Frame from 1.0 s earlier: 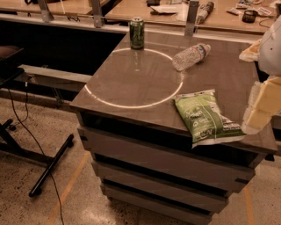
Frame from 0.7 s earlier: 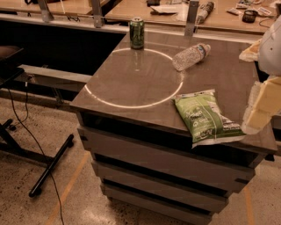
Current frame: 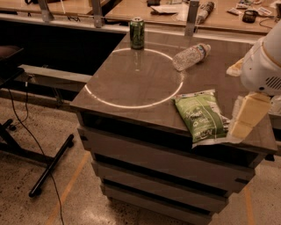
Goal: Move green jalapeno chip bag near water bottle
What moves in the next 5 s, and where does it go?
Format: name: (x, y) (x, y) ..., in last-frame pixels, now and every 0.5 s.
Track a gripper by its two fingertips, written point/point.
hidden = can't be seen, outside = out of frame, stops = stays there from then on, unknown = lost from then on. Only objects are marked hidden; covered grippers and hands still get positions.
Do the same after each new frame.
green jalapeno chip bag: (205, 120) (205, 120) (205, 120) (204, 117) (204, 114) (206, 111) (209, 109) (219, 88) (225, 69) (231, 59) (235, 55)
robot gripper: (233, 140)/(228, 72) (223, 147)/(220, 88) (213, 147)/(212, 106) (204, 136)/(206, 109) (204, 129)/(205, 109) (208, 125)/(209, 110) (213, 120)/(213, 111) (222, 93)/(222, 84) (227, 72)/(227, 65) (234, 61)/(233, 54) (237, 57)/(236, 51)

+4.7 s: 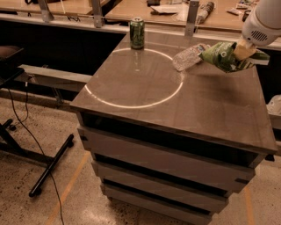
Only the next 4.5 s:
green jalapeno chip bag: (233, 57) (236, 55) (236, 55) (233, 58) (224, 68) (218, 73) (215, 73) (215, 72) stops
robot gripper: (236, 58)/(235, 52) (237, 56)/(237, 51) (236, 57)/(235, 51) (233, 59)/(233, 53) (227, 69)/(230, 53) (222, 74)/(234, 49) (220, 71)/(236, 42) (222, 61)/(239, 32) (226, 47)/(244, 18) (239, 38)/(256, 8)

